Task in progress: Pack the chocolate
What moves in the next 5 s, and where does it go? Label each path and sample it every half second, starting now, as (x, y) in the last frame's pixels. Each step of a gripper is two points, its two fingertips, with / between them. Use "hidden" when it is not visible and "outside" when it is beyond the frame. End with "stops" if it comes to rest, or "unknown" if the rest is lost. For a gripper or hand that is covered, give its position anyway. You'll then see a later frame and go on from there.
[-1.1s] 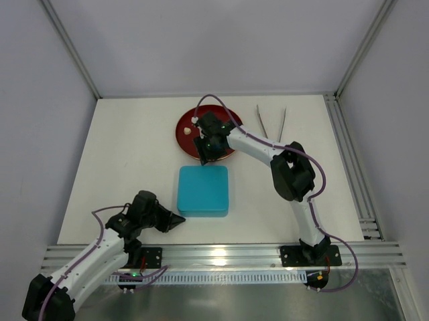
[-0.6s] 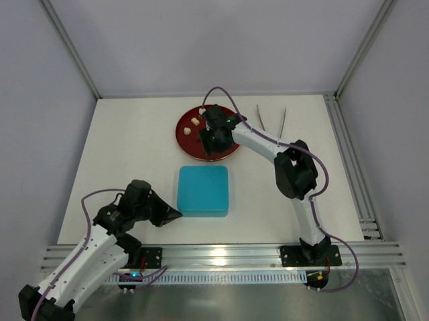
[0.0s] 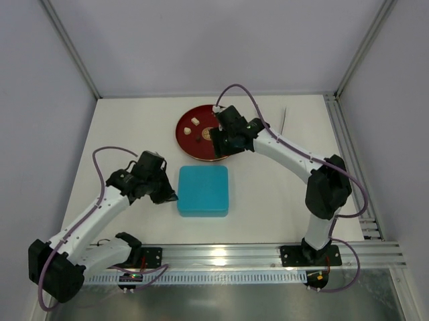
robot's left gripper: (176, 198)/(177, 198) (170, 202)/(179, 199) (171, 208)/(179, 205) (174, 208)/(182, 206) (174, 209)/(182, 206) (175, 209)/(183, 206) (176, 208)/(184, 205) (178, 208)/(186, 205) (178, 208)/(186, 205) (178, 209)/(187, 205) (169, 209)/(186, 204)
robot's right gripper: (216, 156)/(228, 153) (223, 183)/(236, 180) (220, 191)/(233, 188) (224, 201)/(237, 198) (221, 200)/(232, 198) (221, 201)/(231, 200) (221, 202)/(230, 202) (221, 202)/(229, 202) (224, 203)/(230, 204) (224, 204)/(230, 205) (228, 204)/(236, 205)

